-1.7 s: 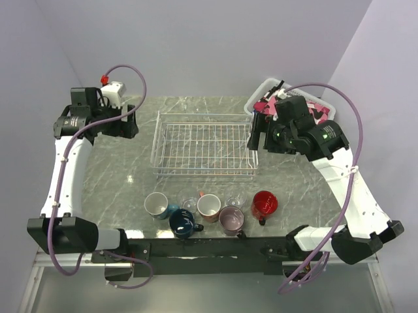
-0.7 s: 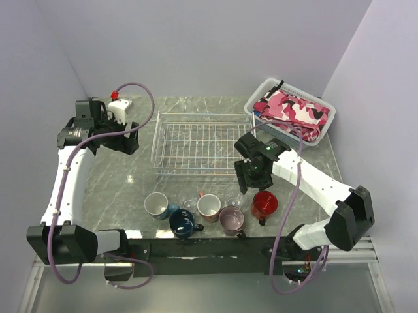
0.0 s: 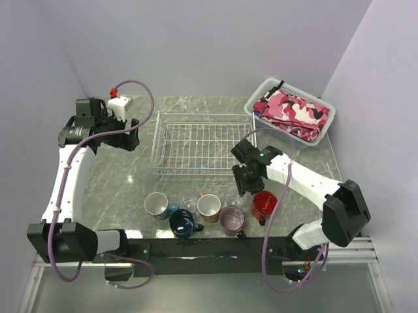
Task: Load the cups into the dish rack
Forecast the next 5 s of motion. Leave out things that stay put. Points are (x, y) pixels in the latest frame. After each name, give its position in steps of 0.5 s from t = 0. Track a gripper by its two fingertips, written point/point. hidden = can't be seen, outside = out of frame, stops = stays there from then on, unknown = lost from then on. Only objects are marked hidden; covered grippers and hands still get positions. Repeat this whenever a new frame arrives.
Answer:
clear glass cup: (235, 199) (235, 194) (233, 183) (220, 120) (206, 92) (187, 86) (185, 89) (183, 90) (190, 85) (207, 91) (219, 125)
robot's left gripper: (118, 135)/(138, 142) (118, 134)/(139, 141) (117, 132)/(138, 139) (128, 86)/(147, 91) (153, 87)/(160, 84) (167, 91)/(173, 87) (175, 91)/(181, 87) (181, 91)/(185, 88) (180, 89)/(184, 86) (211, 98)/(224, 106) (211, 116)/(220, 129)
robot's right gripper: (241, 195)/(251, 193) (242, 199)/(244, 198) (241, 180)/(242, 179) (229, 119)/(231, 118) (202, 94)/(202, 95) (184, 93)/(184, 94) (182, 97)/(182, 99) (179, 98)/(179, 99) (199, 99)/(200, 116) (255, 96)/(264, 107) (257, 134)/(271, 146)

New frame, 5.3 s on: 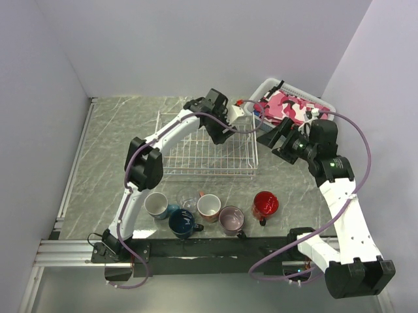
orange patterned mug: (209, 207) (209, 207) (209, 207) (209, 207) (209, 207) (209, 207) (211, 206) (215, 202) (213, 139) (204, 98) (202, 85)
robot's left gripper: (215, 128)/(222, 142) (214, 121)/(224, 137) (203, 103)/(216, 117) (166, 121)/(180, 133) (166, 124)/(180, 132) (161, 117)/(176, 125) (161, 117)/(176, 124) (161, 114)/(175, 121) (166, 83)/(178, 87) (176, 90)/(175, 82) (179, 91)/(177, 86)
robot's right gripper: (259, 139)/(273, 150) (258, 142)/(272, 154) (253, 153)/(271, 161) (231, 177)/(249, 176) (212, 183)/(229, 178) (218, 203)/(232, 194) (218, 204)/(226, 199) (221, 201)/(223, 200) (217, 144)/(220, 143) (207, 98)/(208, 99) (199, 89)/(199, 90)

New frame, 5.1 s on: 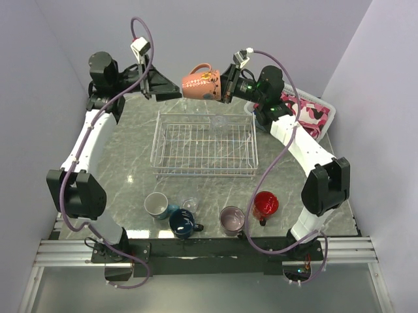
orange patterned mug: (202, 84) (199, 85) (193, 85) (191, 86) (180, 79) (166, 72) (194, 122) (195, 129) (195, 133) (196, 132) (200, 132)
robot's left gripper: (181, 95)/(179, 88) (189, 99)/(188, 92) (194, 96)/(194, 86) (193, 92)/(193, 85) (190, 102)/(188, 93) (164, 75)/(170, 73) (180, 118)/(192, 127) (185, 125)/(195, 137) (187, 128)/(196, 140) (191, 124)/(203, 138) (199, 122)/(212, 135)
robot's right gripper: (199, 88)/(199, 90) (194, 90)/(194, 91) (189, 91)/(190, 92) (185, 91)/(186, 91) (190, 103)/(199, 108) (236, 113)/(246, 122) (247, 117)/(258, 125) (251, 128)/(262, 136) (251, 129)/(260, 137) (250, 131)/(259, 138) (250, 134)/(259, 142)

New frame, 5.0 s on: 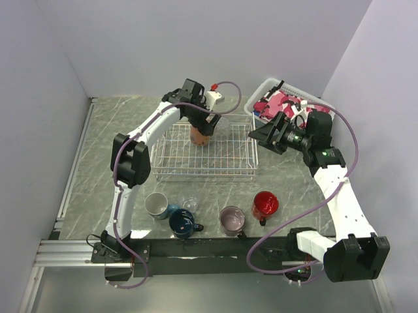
red mug: (265, 205) (265, 205) (265, 205) (265, 205) (265, 205) (263, 204) (263, 207) (256, 170) (236, 99) (204, 78) (198, 74)
robot's left gripper: (200, 122)/(212, 135) (200, 112)/(213, 125) (162, 86)/(179, 98) (167, 96)/(182, 107) (166, 99)/(181, 108) (169, 95)/(182, 103) (163, 86)/(176, 93) (164, 85)/(177, 91) (178, 88)/(184, 87) (187, 86)/(190, 82) (190, 92)/(195, 87)
robot's right gripper: (250, 134)/(259, 142) (247, 142)/(259, 149) (243, 190)/(256, 190) (250, 206)/(258, 206) (249, 202)/(258, 202) (250, 205)/(257, 205) (249, 209)/(251, 208) (254, 206)/(256, 205) (227, 87)/(228, 88) (200, 70)/(200, 71) (195, 67)/(194, 69)

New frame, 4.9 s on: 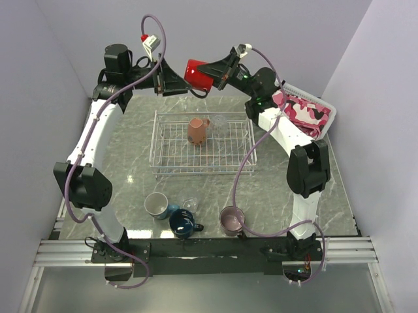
red mug: (199, 76) (193, 68) (192, 70) (189, 70) (197, 66) (203, 64) (203, 63) (202, 68) (203, 66) (204, 68) (200, 64)
robot's left gripper: (187, 90)/(192, 86) (199, 86)/(207, 81) (199, 88)/(205, 80) (194, 88)/(199, 79) (190, 79)/(195, 71) (189, 81)/(196, 70) (199, 88)/(208, 75) (204, 83)/(211, 72) (205, 80)/(208, 76) (206, 84)/(207, 82) (197, 79)/(199, 77)
robot's right gripper: (196, 68)/(195, 69) (189, 62)/(188, 64) (189, 66)/(188, 67) (184, 64)/(184, 65) (201, 58)/(201, 59) (201, 54)/(200, 55) (199, 53)/(199, 54) (198, 60)/(198, 61) (199, 57)/(198, 58) (202, 63)/(201, 64) (204, 68)/(205, 77)

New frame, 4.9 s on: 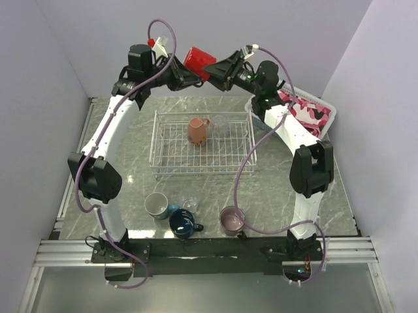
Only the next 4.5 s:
red mug: (200, 64) (199, 63) (233, 108) (233, 131) (235, 139) (237, 139) (236, 140) (236, 140) (236, 140) (237, 133)
robot's left gripper: (199, 80)/(200, 78) (197, 79)/(198, 78) (221, 123)/(222, 124) (222, 144)/(224, 146) (223, 145)/(224, 147) (221, 141)/(232, 150) (192, 90)/(202, 99) (173, 139)/(184, 143) stops
robot's right gripper: (203, 68)/(203, 76) (249, 66)/(251, 80) (263, 81)/(268, 94) (264, 89)/(270, 101) (263, 94)/(268, 107) (263, 96)/(267, 109) (215, 134)/(235, 136) (230, 155)/(247, 154) (232, 148)/(248, 148) (232, 133)/(247, 135)

